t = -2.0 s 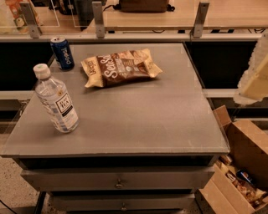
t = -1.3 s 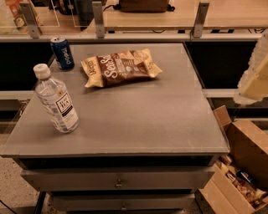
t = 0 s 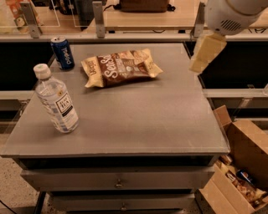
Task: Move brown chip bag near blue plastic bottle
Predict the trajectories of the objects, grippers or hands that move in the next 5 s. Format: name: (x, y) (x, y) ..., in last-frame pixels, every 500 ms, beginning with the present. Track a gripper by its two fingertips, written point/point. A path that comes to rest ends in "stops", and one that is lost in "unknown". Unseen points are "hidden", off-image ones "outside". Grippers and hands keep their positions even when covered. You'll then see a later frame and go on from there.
robot gripper with yellow fingers: (193, 72)/(210, 3) (190, 70)/(204, 3) (183, 69)/(198, 5) (174, 72)/(192, 11) (167, 76)/(185, 19) (161, 81)/(177, 26) (156, 85)/(169, 32) (155, 83)/(165, 38) (153, 81)/(162, 43) (153, 78)/(159, 48) (152, 75)/(157, 52)

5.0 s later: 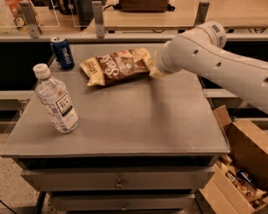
brown chip bag: (119, 66) (121, 66) (122, 65) (123, 65) (123, 67) (123, 70) (122, 71) (119, 76) (118, 79) (117, 81) (117, 84)
robot gripper with yellow fingers: (152, 75)/(157, 52) (153, 71)/(157, 54) (155, 68)/(158, 57) (156, 66)/(158, 59) (156, 68)/(158, 60) (156, 70)/(158, 62) (155, 74)/(157, 66) (152, 80)/(154, 71) (150, 85)/(152, 77) (150, 88)/(151, 79) (150, 90)/(152, 81)

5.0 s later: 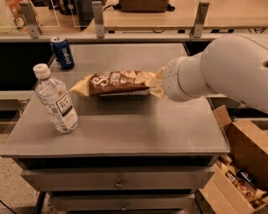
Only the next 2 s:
brown chip bag: (117, 84) (118, 85) (118, 87) (118, 89) (117, 94)
clear plastic bottle with white cap: (57, 102) (57, 102) (57, 102) (56, 103) (53, 106)
robot gripper with yellow fingers: (150, 90)/(152, 81) (150, 92)/(151, 83) (150, 94)/(151, 85) (150, 102)/(151, 80) (153, 120)/(152, 64)

